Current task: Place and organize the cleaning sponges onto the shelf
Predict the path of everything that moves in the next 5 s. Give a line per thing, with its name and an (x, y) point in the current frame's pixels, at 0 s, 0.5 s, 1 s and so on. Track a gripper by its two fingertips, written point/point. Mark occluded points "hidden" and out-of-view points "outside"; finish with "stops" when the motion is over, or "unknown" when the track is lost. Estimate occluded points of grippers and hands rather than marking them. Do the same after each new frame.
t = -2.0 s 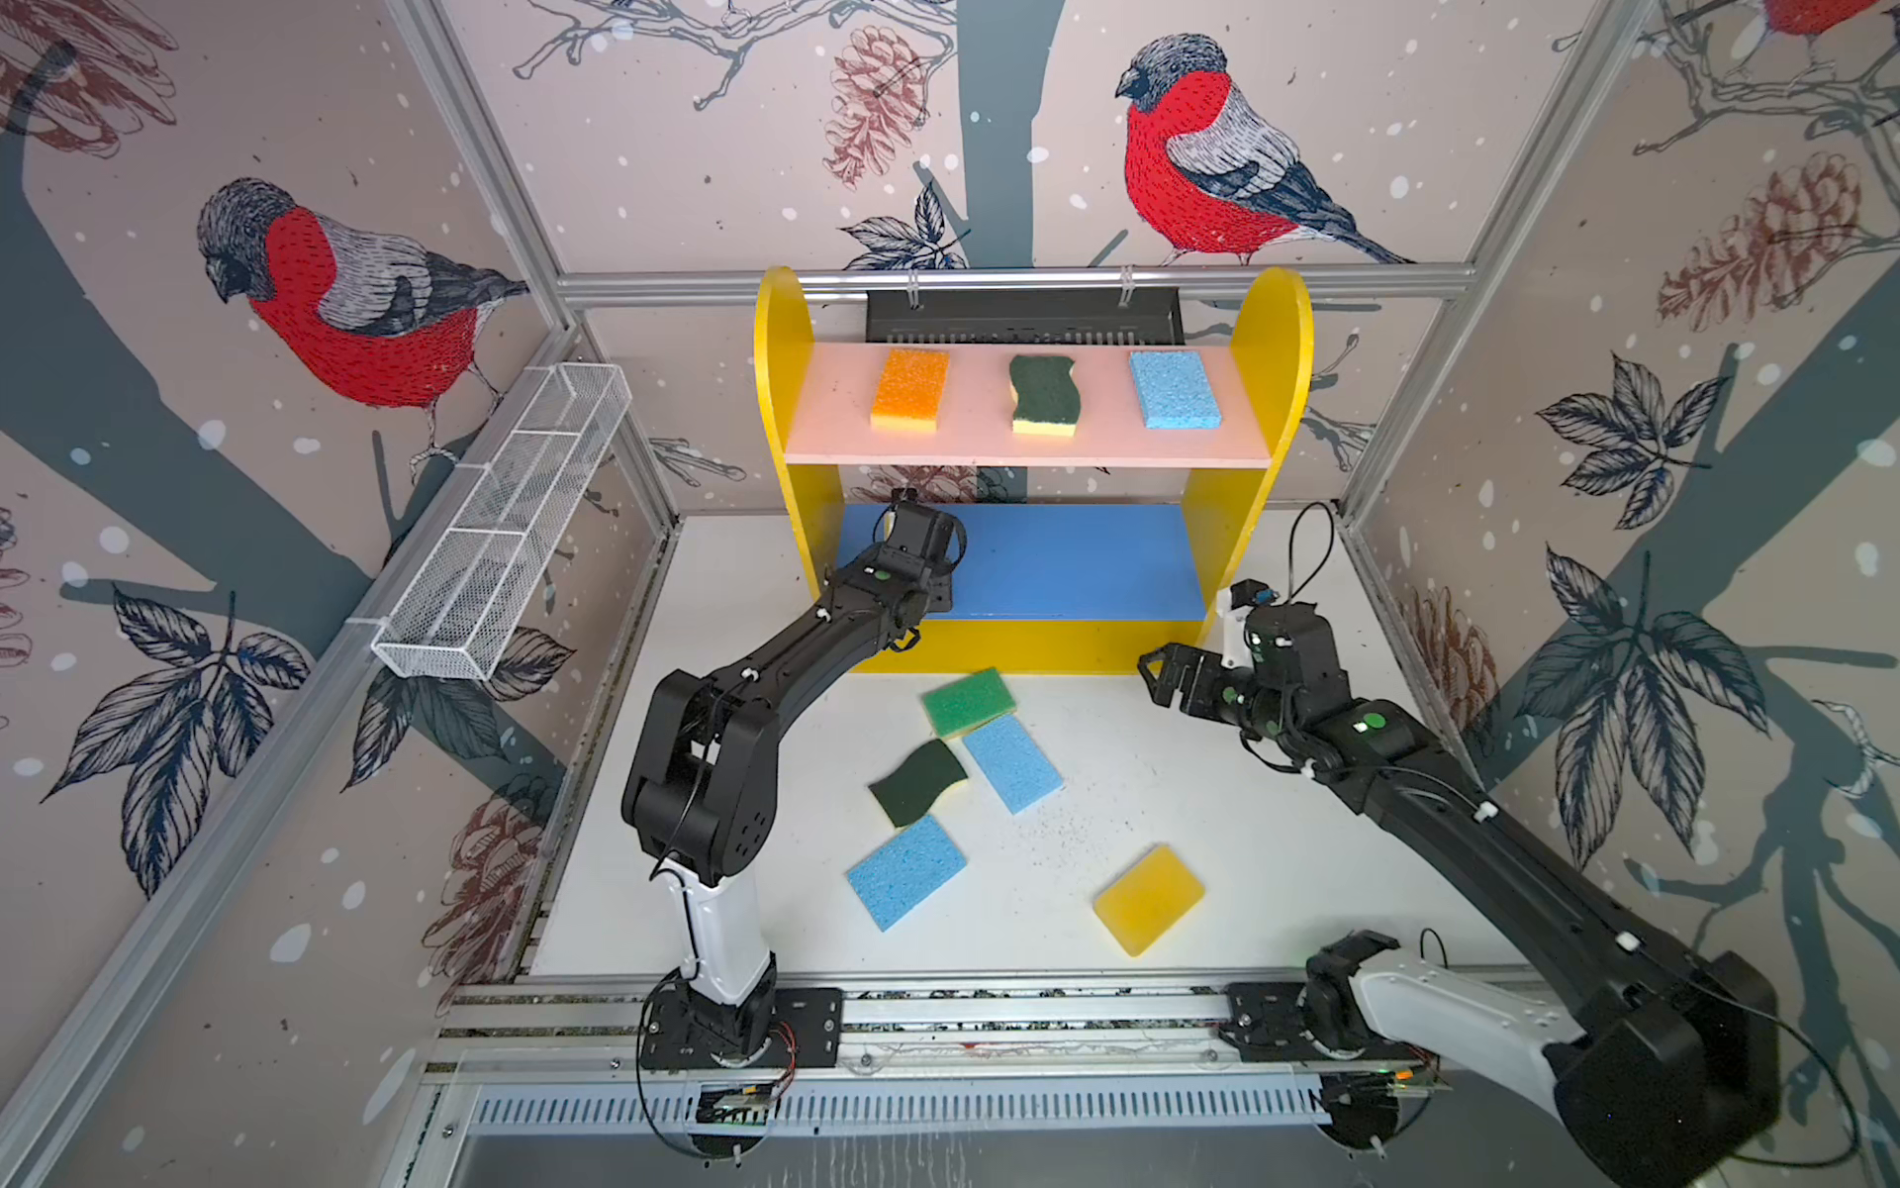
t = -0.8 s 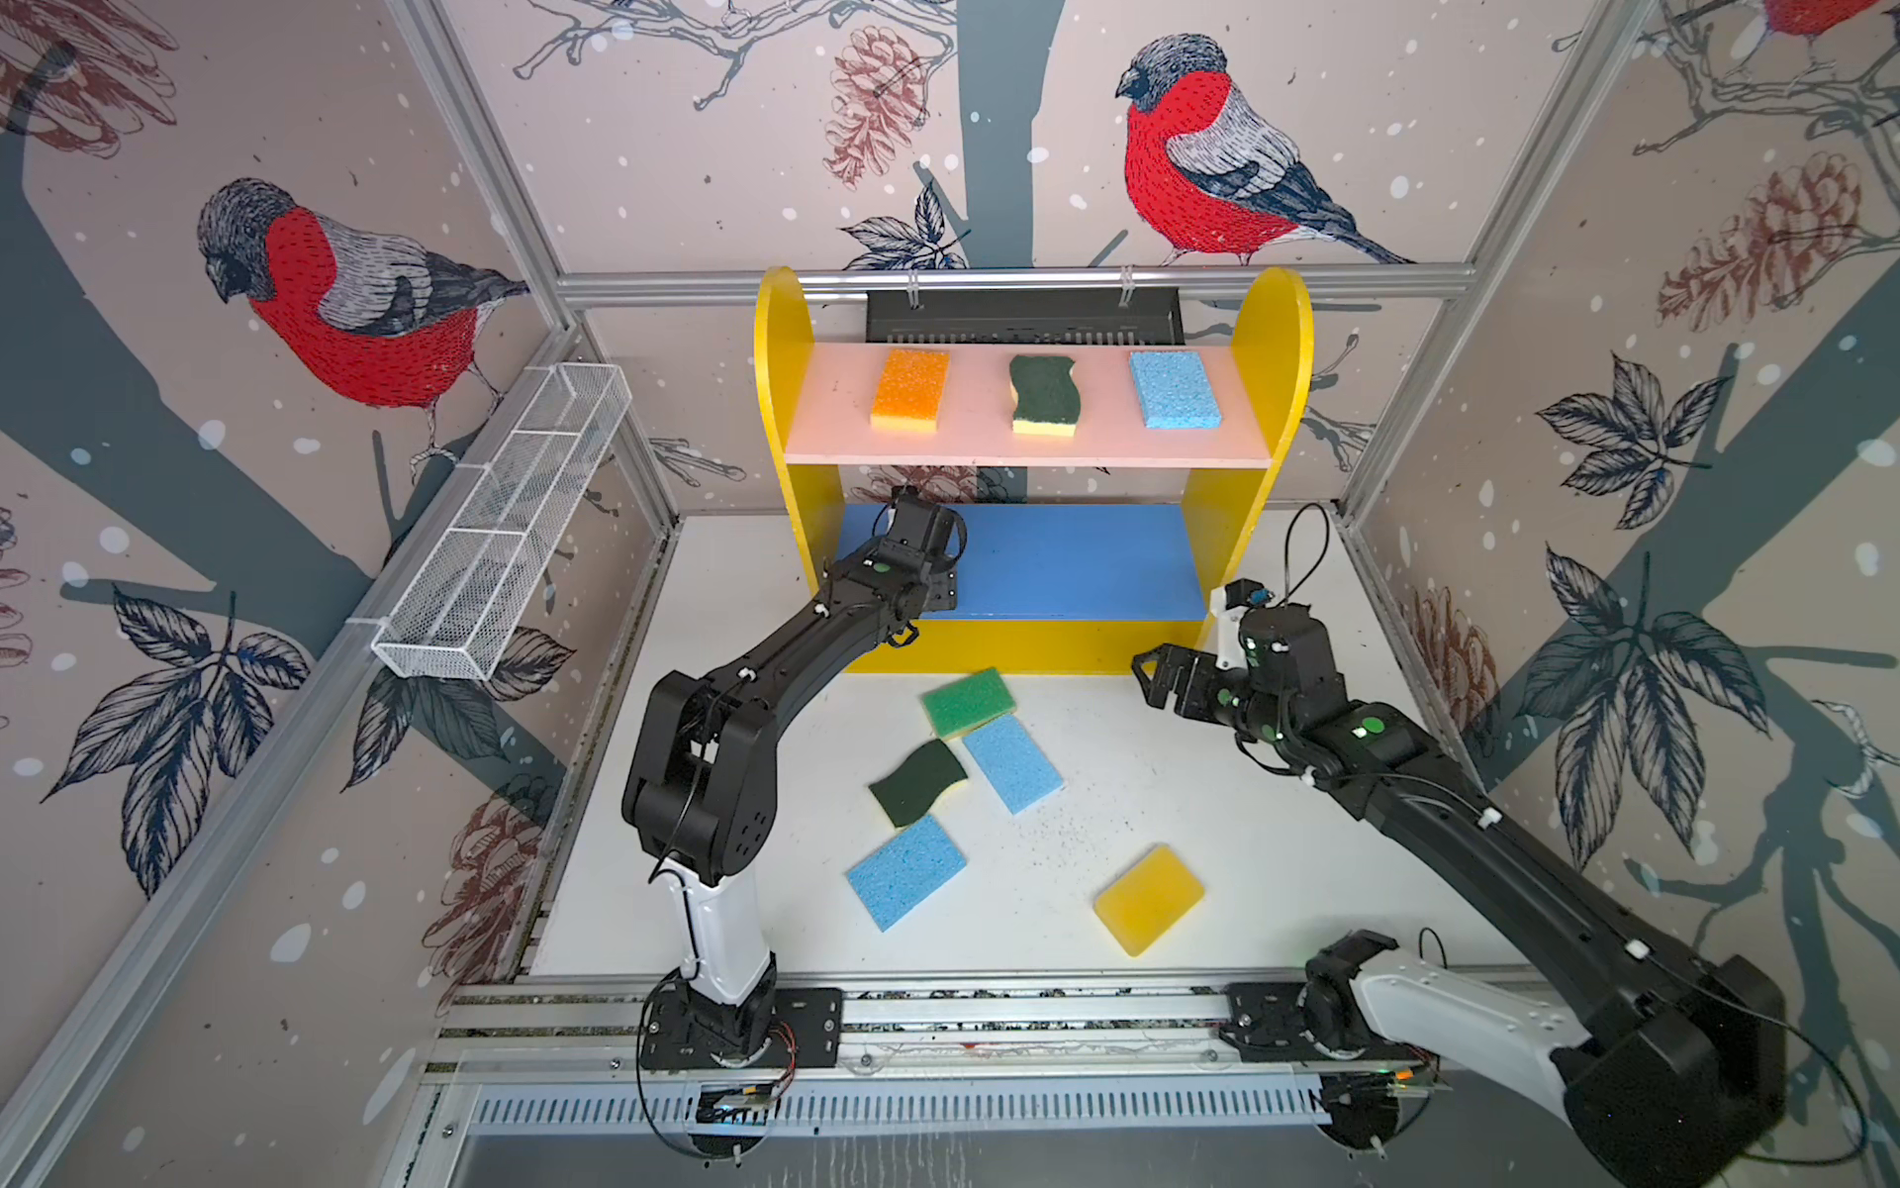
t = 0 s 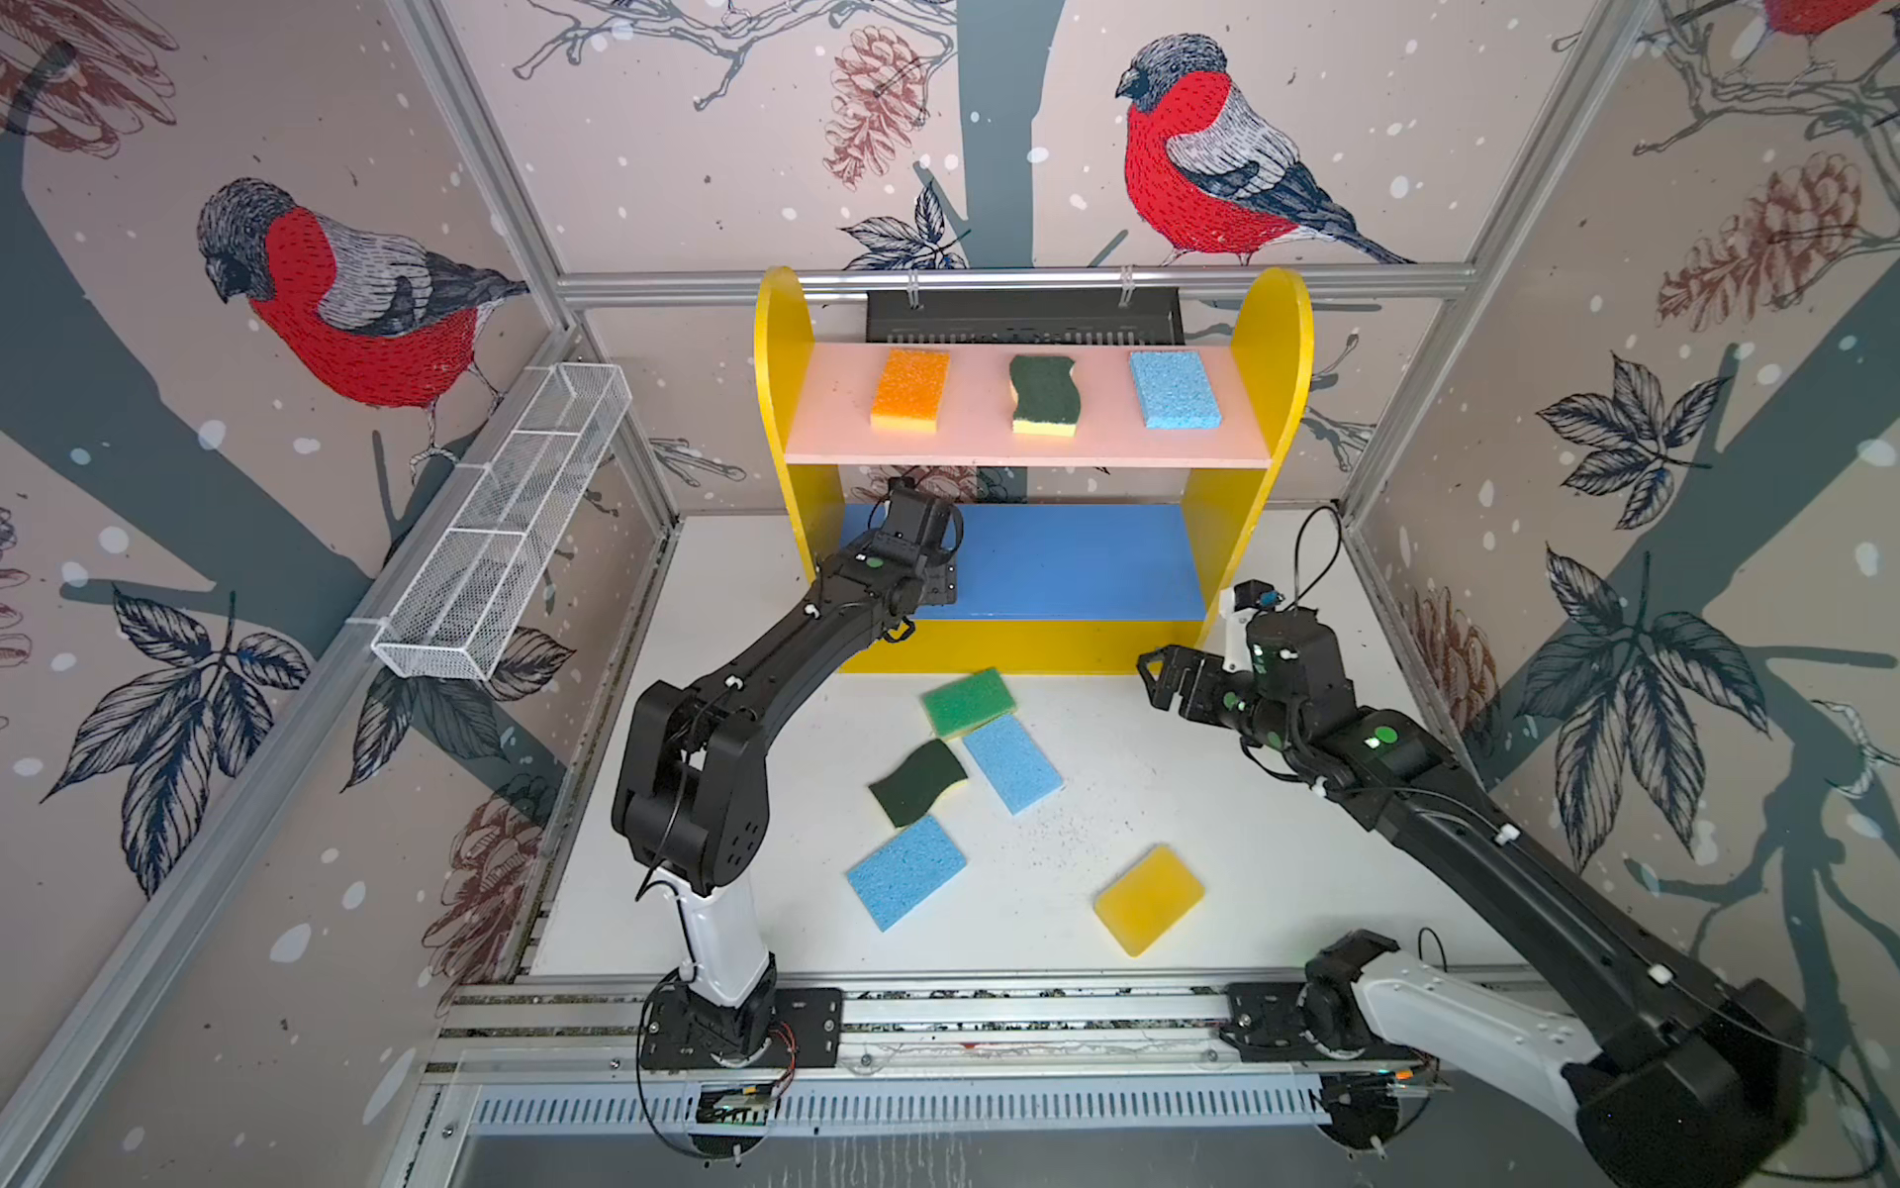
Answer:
robot's left gripper: (879, 569)/(938, 569) (871, 580)/(931, 580) (853, 612)/(915, 612) (843, 653)/(905, 654) (848, 698)/(907, 698) (846, 721)/(902, 718) (848, 747)/(902, 742) (843, 758)/(897, 752) (842, 766)/(896, 760) (819, 773)/(874, 760) (816, 772)/(861, 758)
robot's right gripper: (1140, 661)/(1204, 675) (1140, 663)/(1206, 678) (1116, 689)/(1183, 704) (1095, 721)/(1163, 735) (1093, 741)/(1163, 757) (1086, 745)/(1159, 756) (1063, 753)/(1134, 757) (1023, 777)/(1093, 764) (1002, 782)/(1071, 762) (950, 781)/(1013, 758) (956, 797)/(984, 787)

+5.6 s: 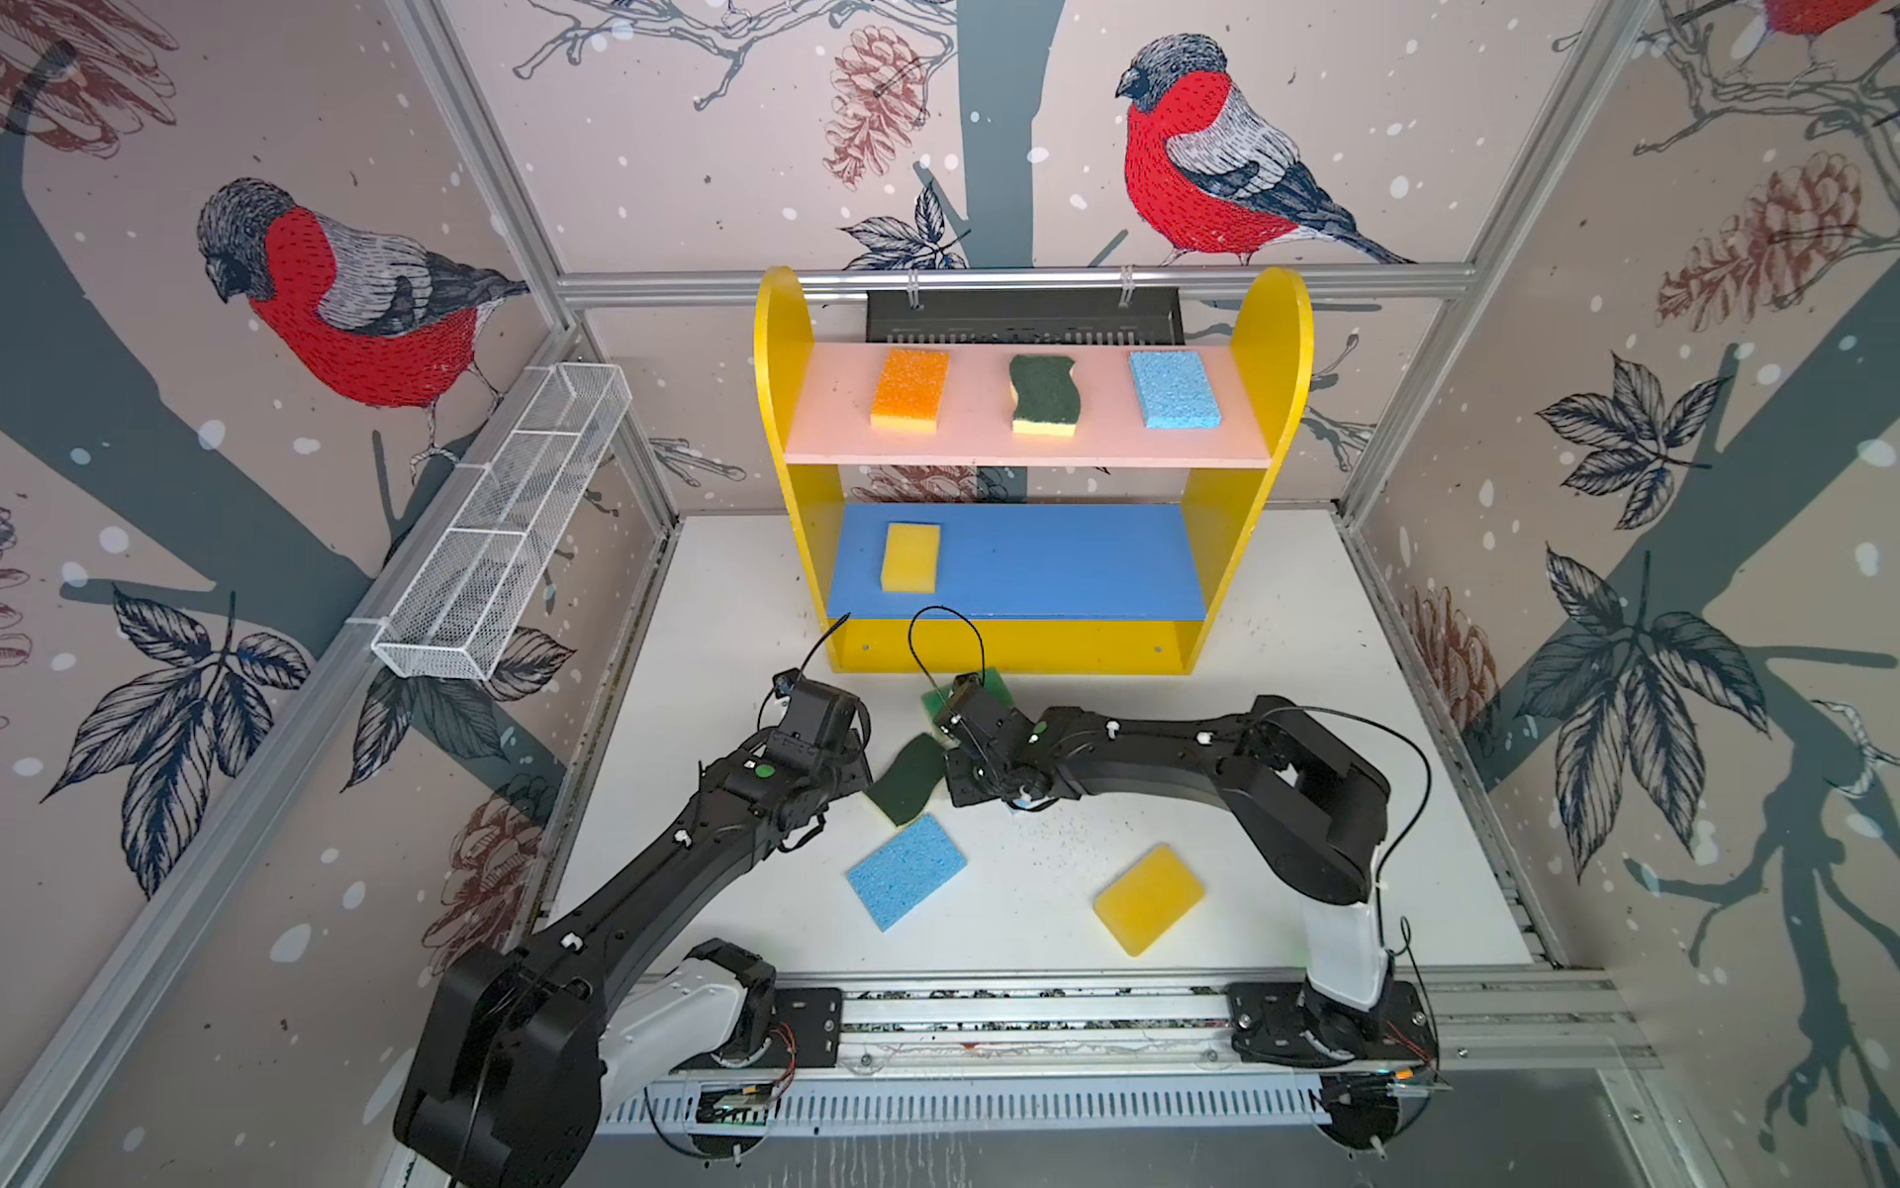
dark green wavy sponge: (908, 778) (891, 777) (873, 775) (864, 776) (862, 777) (861, 778) hidden hidden hidden hidden hidden
robot's left gripper: (811, 770)/(856, 755) (810, 775)/(855, 759) (811, 784)/(857, 766) (809, 784)/(855, 765) (802, 779)/(850, 759) (801, 777)/(850, 756) (804, 782)/(860, 761) (826, 804)/(886, 790) (834, 813)/(897, 803) stops
robot's right gripper: (949, 779)/(971, 773) (921, 765)/(943, 759) (904, 766)/(926, 759) (886, 760)/(908, 752) (884, 752)/(910, 742) (925, 746)/(953, 733) (983, 760)/(1039, 741) (1064, 728)/(1133, 724) (1094, 725)/(1164, 727) stops

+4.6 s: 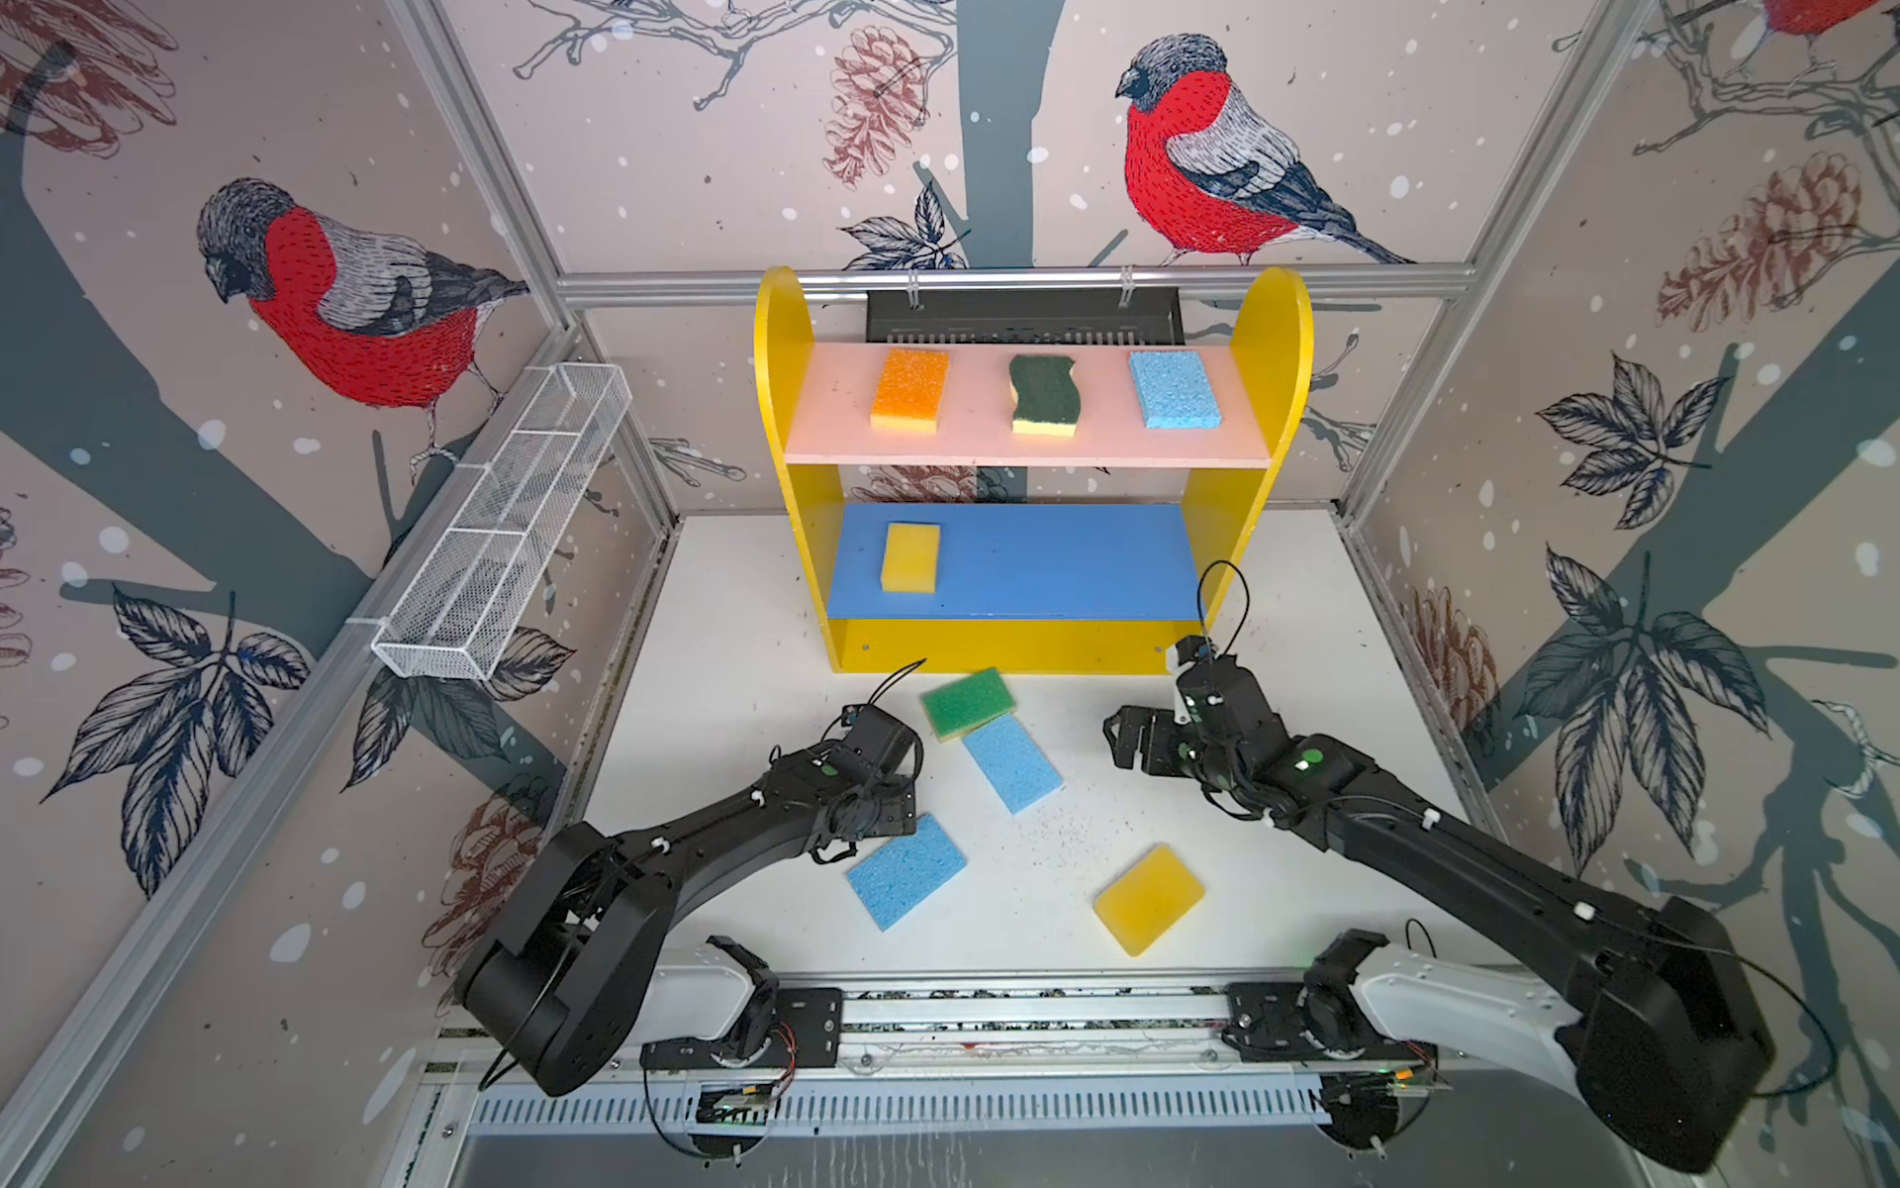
dark green wavy sponge: hidden hidden hidden hidden hidden hidden (997, 591) (1015, 569) (1025, 552) stops
robot's left gripper: (839, 812)/(902, 808) (841, 807)/(899, 803) (851, 803)/(898, 800) (886, 765)/(934, 768) (931, 708)/(981, 712) (970, 654)/(1020, 660) (985, 624)/(1033, 632) (1000, 603)/(1047, 609) (1010, 580)/(1056, 587) stops
robot's right gripper: (1106, 725)/(1175, 731) (1109, 729)/(1177, 735) (1116, 728)/(1184, 733) (1125, 722)/(1192, 726) (1134, 716)/(1202, 721) (1154, 711)/(1224, 717) (1162, 711)/(1233, 718) (1167, 699)/(1238, 706) stops

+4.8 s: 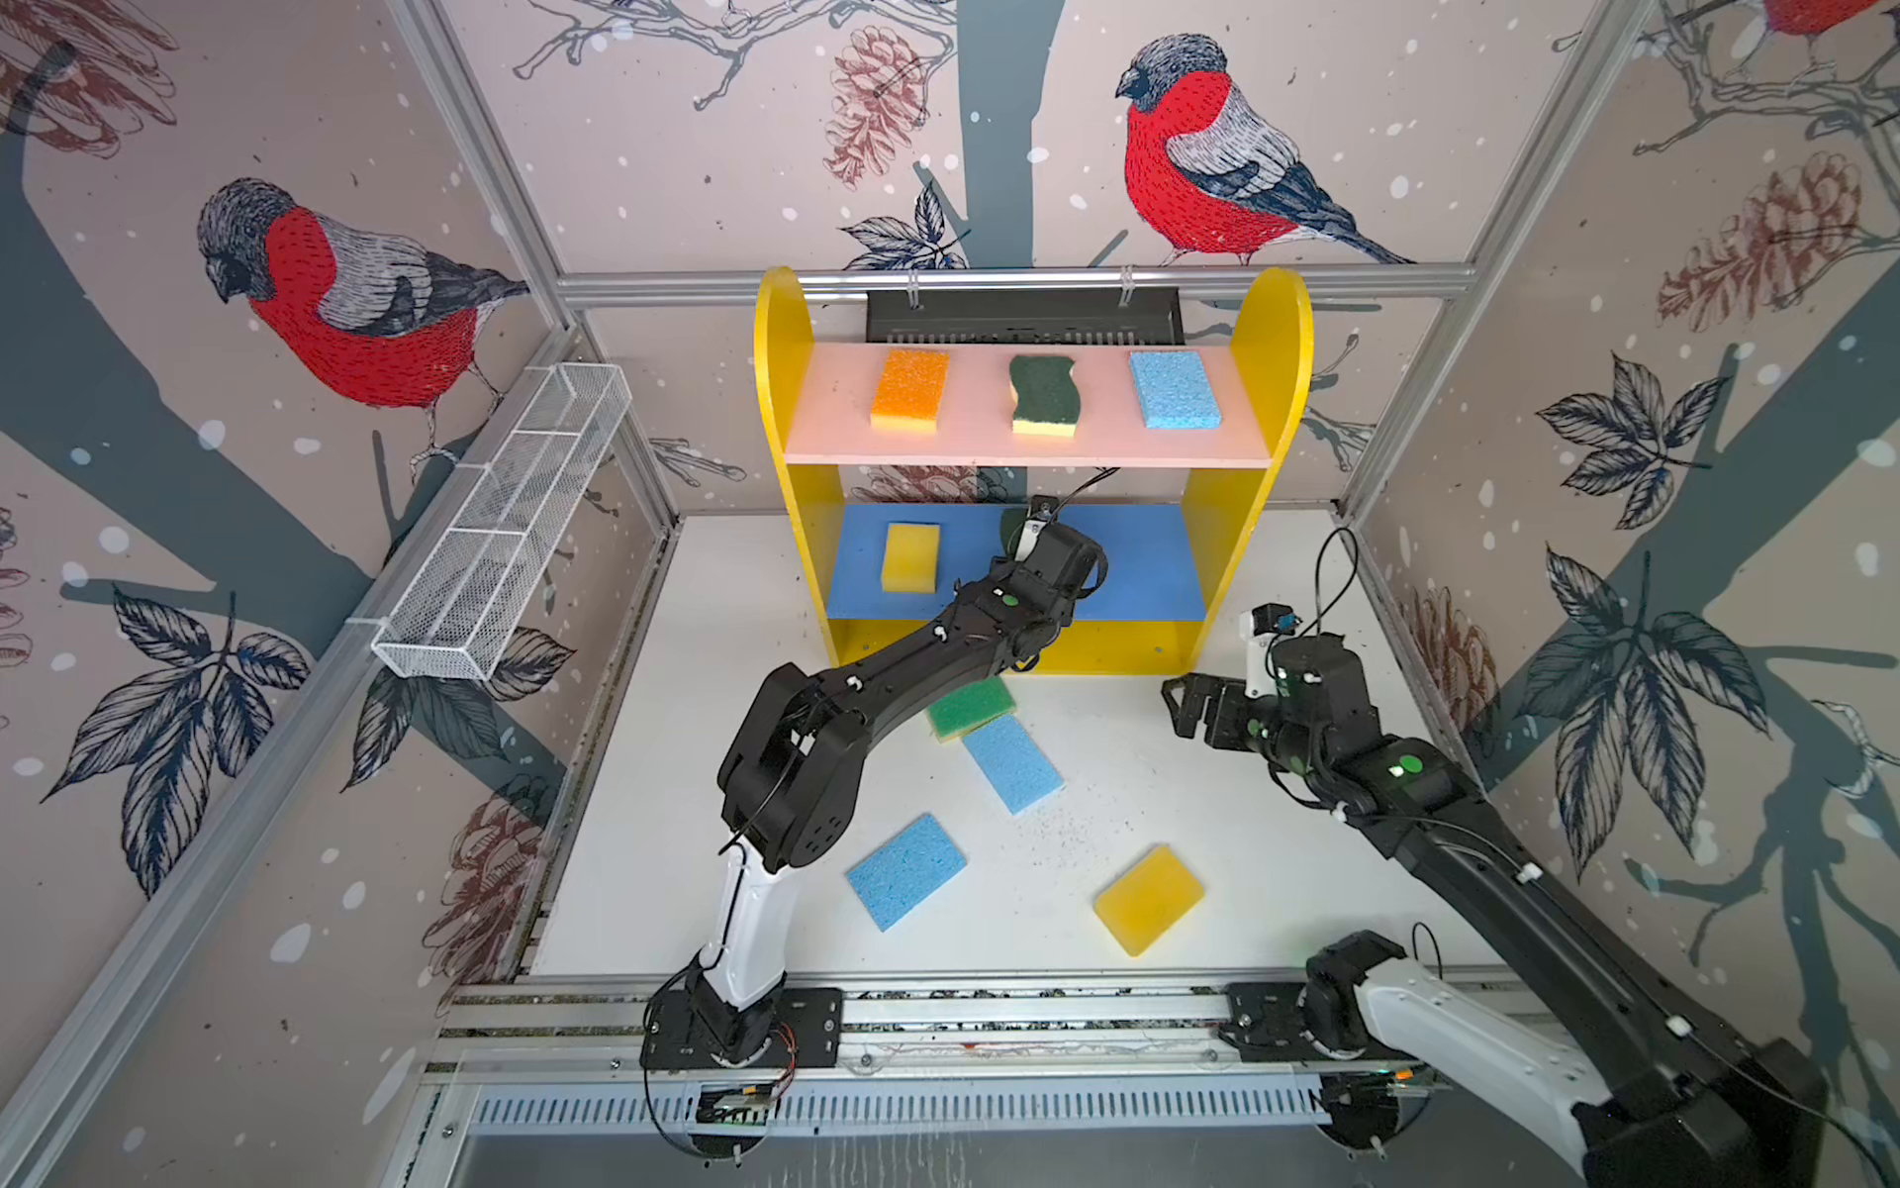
robot's left gripper: (1010, 570)/(1054, 577) (1012, 569)/(1056, 575) (1010, 569)/(1055, 575) (1011, 564)/(1058, 570) (1007, 568)/(1056, 574) (1004, 565)/(1054, 570) (1000, 567)/(1054, 571) (1003, 569)/(1059, 574) (987, 567)/(1047, 573) (949, 610)/(1010, 616) (908, 653)/(970, 656)
robot's right gripper: (1165, 686)/(1236, 695) (1164, 687)/(1235, 696) (1162, 690)/(1234, 698) (1162, 690)/(1233, 698) (1162, 690)/(1233, 699) (1162, 690)/(1233, 699) (1162, 690)/(1233, 699) (1164, 690)/(1234, 698) (1164, 689)/(1235, 699) (1159, 690)/(1228, 705) (1120, 728)/(1191, 743)

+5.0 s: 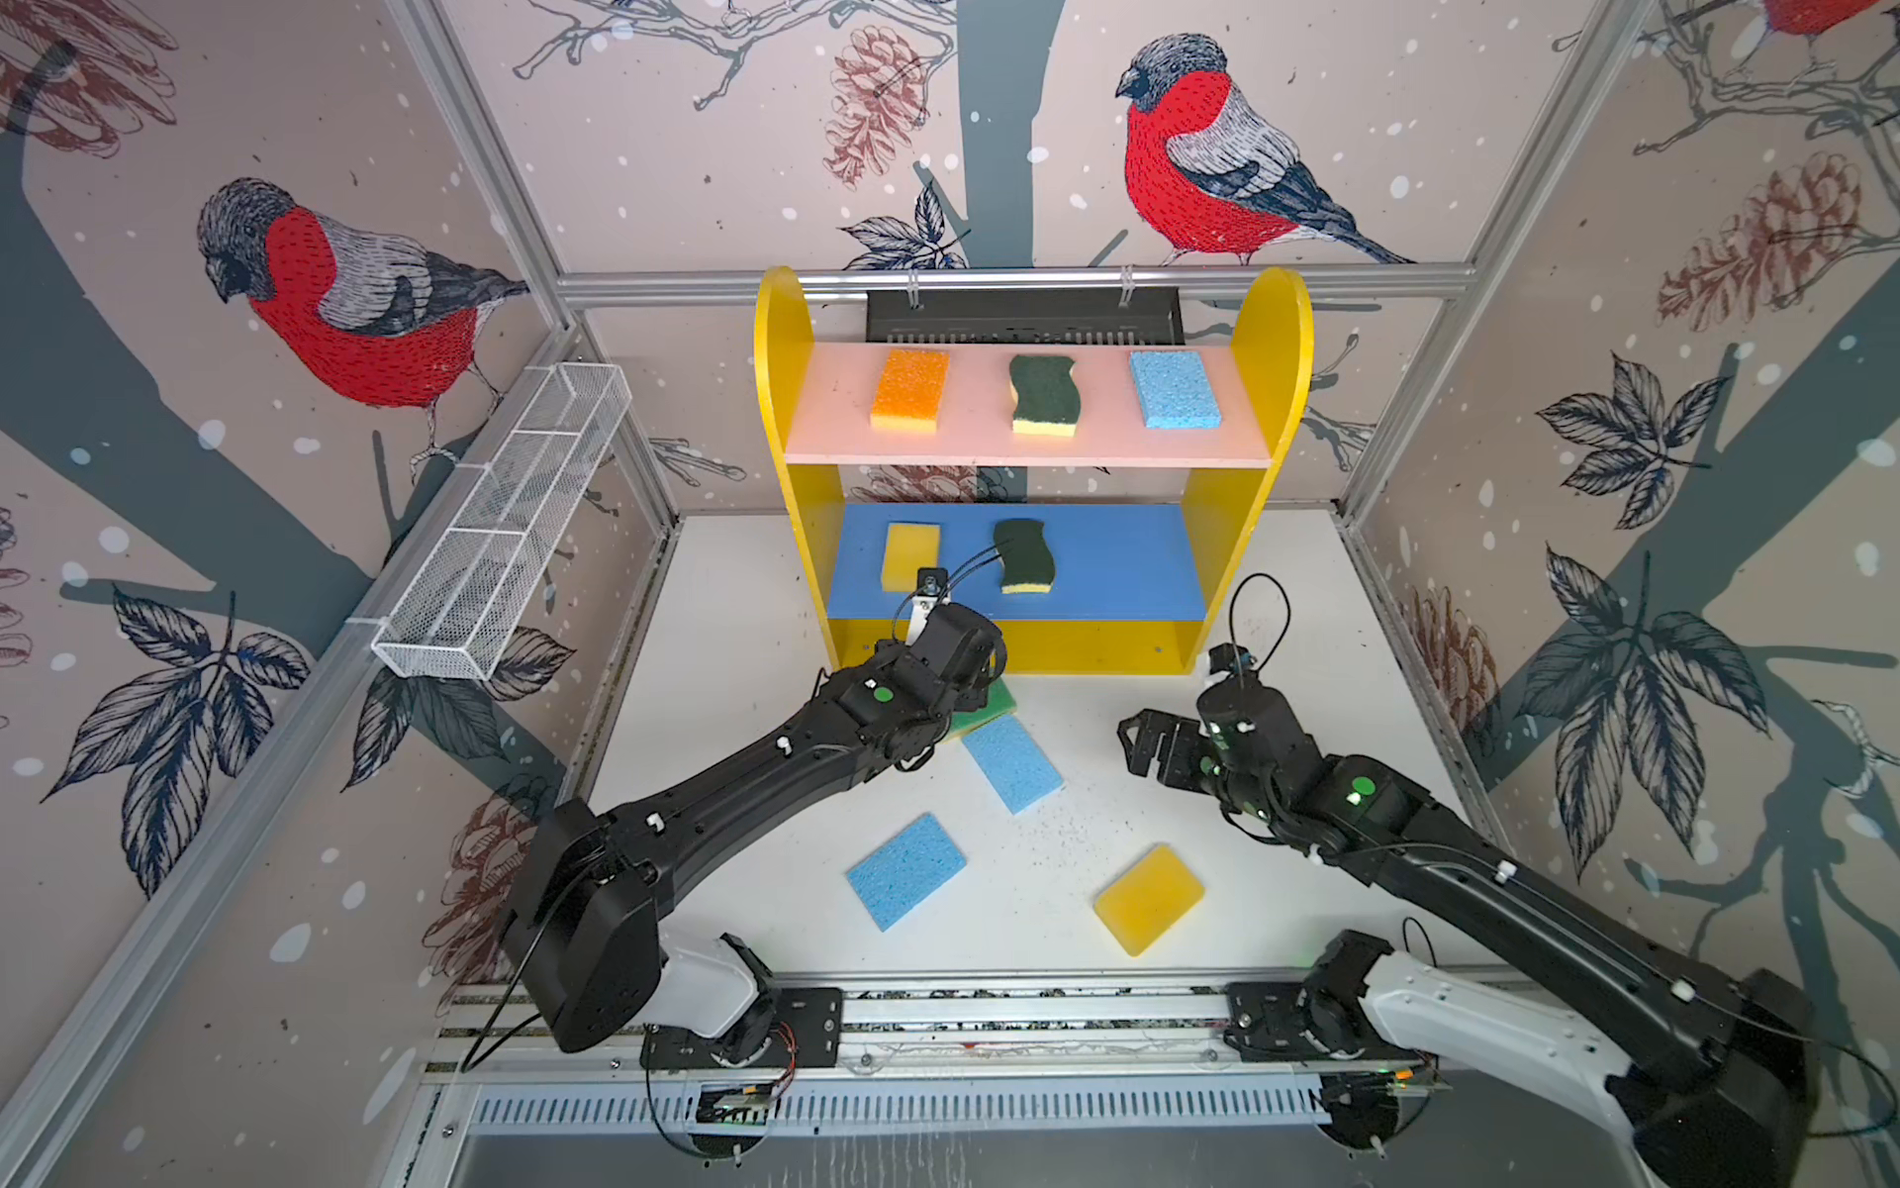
robot's left gripper: (908, 653)/(970, 656) (900, 707)/(961, 712) (908, 712)/(968, 718) (899, 720)/(960, 728) (900, 721)/(961, 728) (901, 720)/(961, 727) (889, 721)/(950, 726) stops
robot's right gripper: (1120, 728)/(1191, 743) (1105, 811)/(1179, 832) (1100, 869)/(1175, 903) (1103, 882)/(1173, 935) (1106, 897)/(1179, 955) (1103, 882)/(1171, 944) (1088, 891)/(1158, 949) (1098, 902)/(1169, 961) (1117, 899)/(1182, 952) stops

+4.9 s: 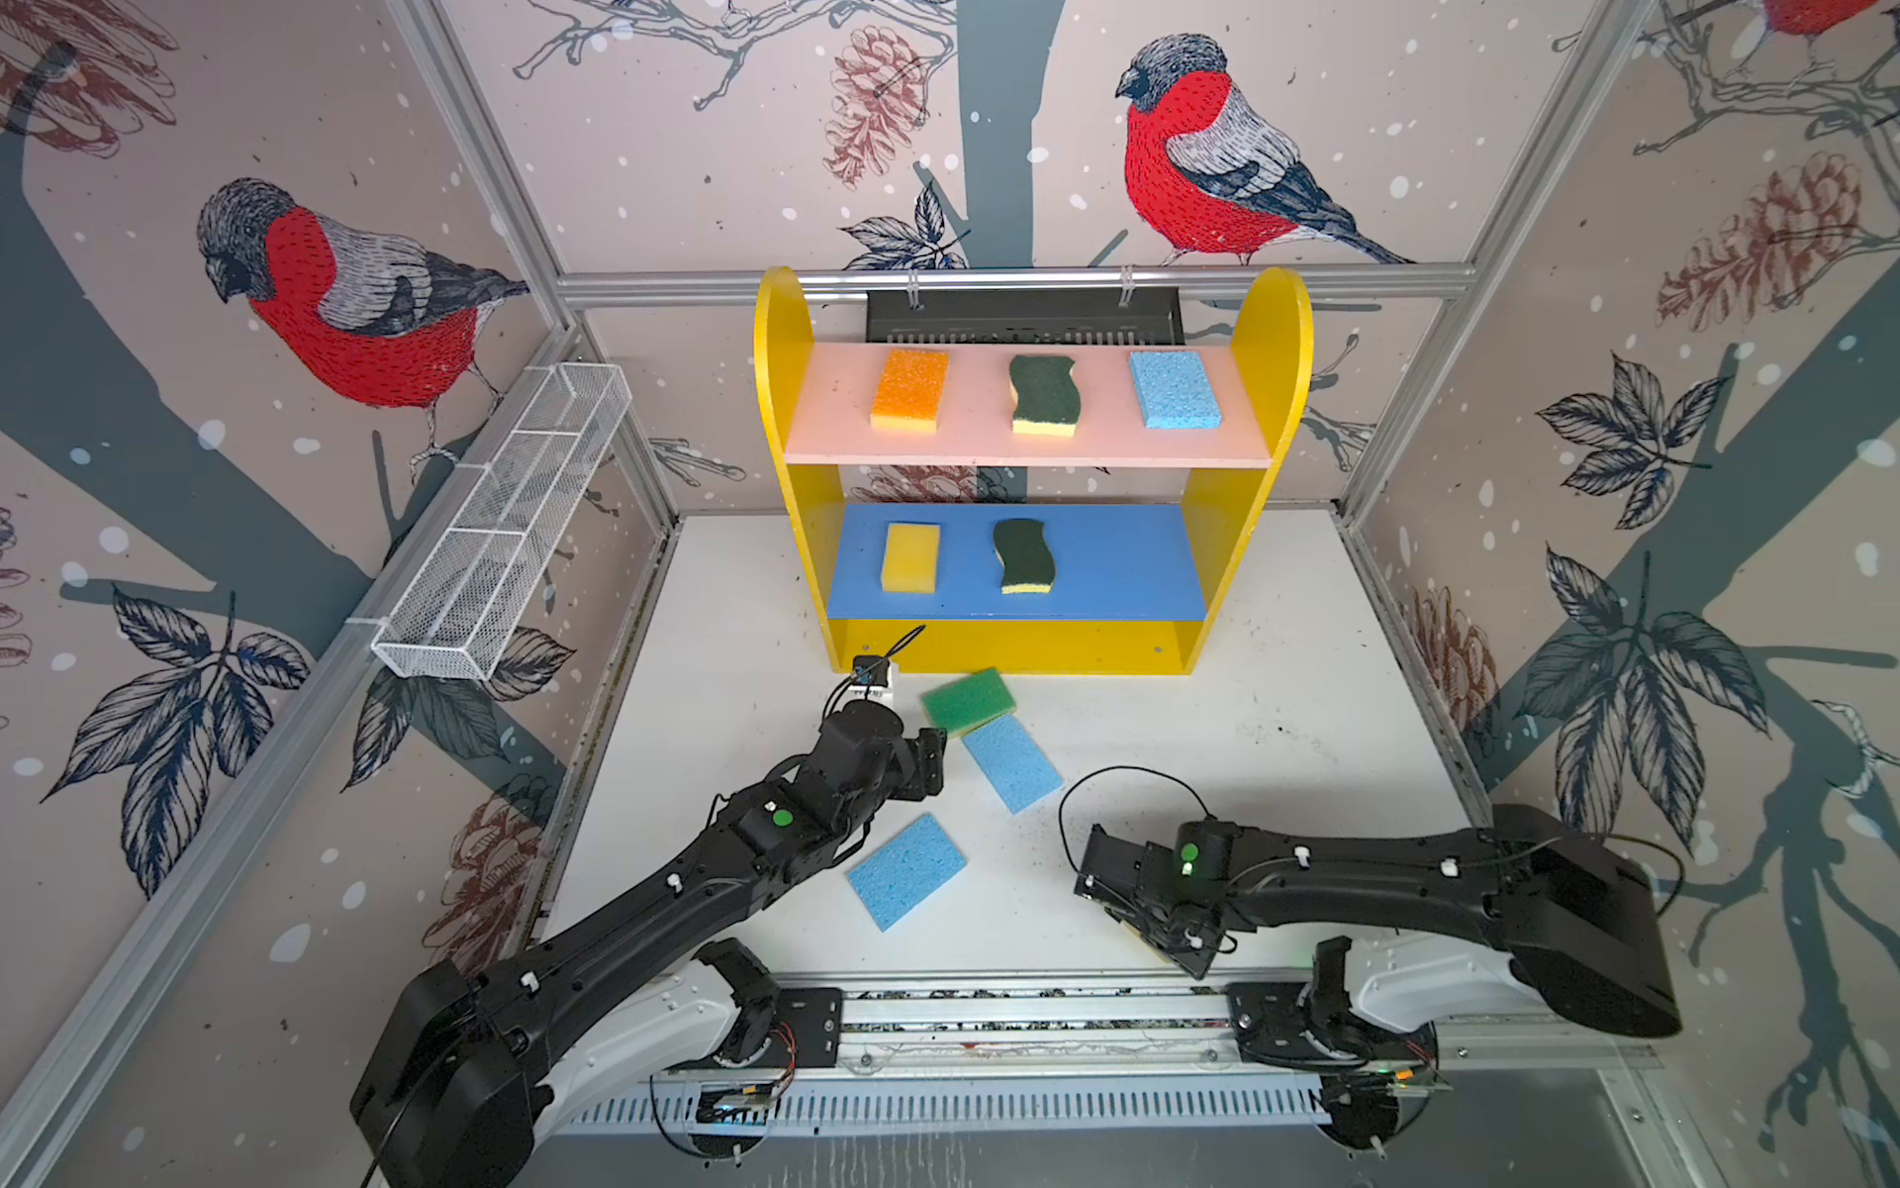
yellow rectangular sponge: (1158, 903) hidden hidden (1122, 742) (1140, 689) (1132, 640) (1132, 603) (1139, 577) (1143, 562) stops
robot's left gripper: (886, 731)/(943, 734) (882, 729)/(939, 730) (875, 722)/(933, 721) (874, 709)/(933, 707) (877, 694)/(936, 691) (877, 677)/(936, 673) (875, 660)/(936, 658) (878, 659)/(939, 659) (888, 651)/(948, 653) (895, 647)/(954, 649) (900, 641)/(959, 644)
robot's right gripper: (1130, 905)/(1182, 943) (1110, 891)/(1163, 912) (1071, 841)/(1123, 842) (1101, 779)/(1152, 777) (1114, 730)/(1162, 724) (1113, 676)/(1161, 668) (1121, 644)/(1166, 637) (1123, 621)/(1166, 614) (1121, 600)/(1164, 594) (1123, 590)/(1164, 584) (1124, 581)/(1165, 575)

